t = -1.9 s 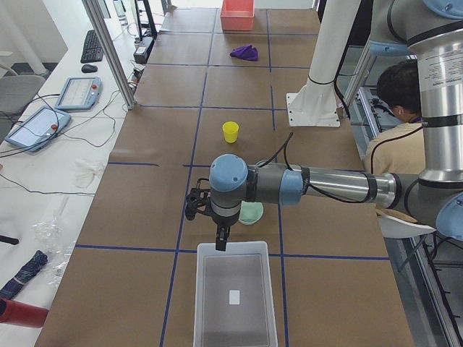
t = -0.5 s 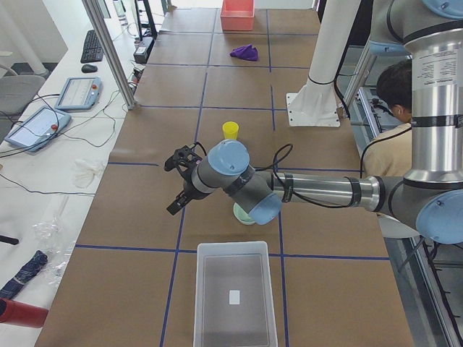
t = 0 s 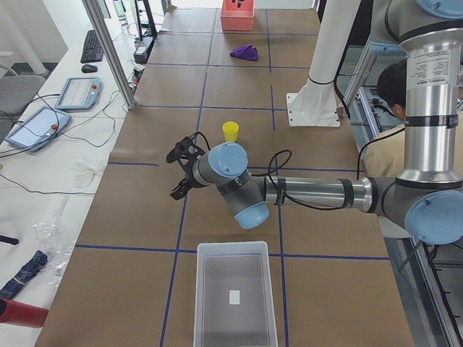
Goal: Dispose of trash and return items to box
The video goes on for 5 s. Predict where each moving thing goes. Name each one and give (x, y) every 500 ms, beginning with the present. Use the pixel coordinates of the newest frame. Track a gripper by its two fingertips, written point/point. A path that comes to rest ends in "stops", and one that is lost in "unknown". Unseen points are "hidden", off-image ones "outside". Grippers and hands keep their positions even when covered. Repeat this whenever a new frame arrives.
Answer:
purple cloth: (245, 53) (245, 53) (245, 53) (245, 50) (242, 43) (238, 34) (235, 25) (233, 16) stops
left gripper: (173, 197)/(175, 194) (173, 195)/(175, 193) (172, 194)/(174, 191) (172, 194)/(174, 191) (173, 191)/(175, 188) (178, 181)/(180, 178) (189, 160)/(192, 158) (200, 140)/(204, 138) (214, 133)/(219, 132) (229, 135)/(236, 133) (223, 138)/(228, 135)
right gripper: (233, 3)/(239, 6) (237, 23)/(244, 27) (241, 42)/(248, 46) (246, 44)/(249, 45) (243, 33)/(245, 33) (239, 22)/(241, 23) outside outside outside outside outside

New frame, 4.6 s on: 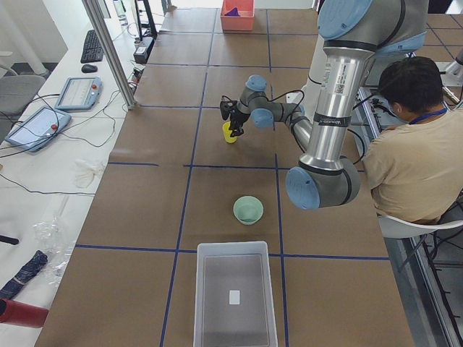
yellow cup: (230, 132) (219, 135) (208, 138) (202, 159) (207, 229) (218, 257) (234, 261) stops
left gripper: (233, 136)/(240, 134) (219, 139)/(224, 136) (205, 141)/(208, 139) (196, 164)/(197, 161) (199, 240)/(201, 237) (210, 270)/(212, 267) (224, 274)/(227, 271) (226, 263)/(229, 261) (224, 247)/(227, 245) (221, 231)/(225, 229) (224, 227)/(228, 225)

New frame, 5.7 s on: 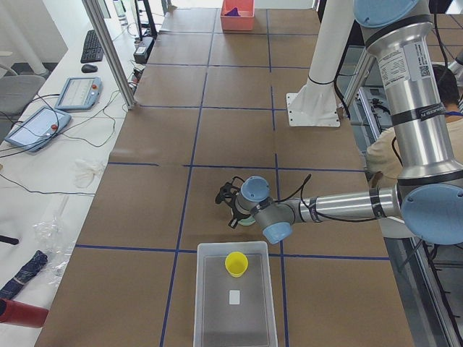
light green bowl: (247, 210) (245, 203) (239, 222) (234, 244) (227, 291) (225, 297) (223, 300) stops
left gripper: (231, 227)/(234, 226) (232, 219)/(234, 218) (222, 239)/(224, 237) (211, 261)/(213, 258) (203, 312)/(204, 308) (199, 305)/(201, 301) (196, 292)/(198, 287) (195, 278)/(198, 273) (207, 262)/(208, 257) (209, 256)/(209, 251) (209, 255)/(210, 250)

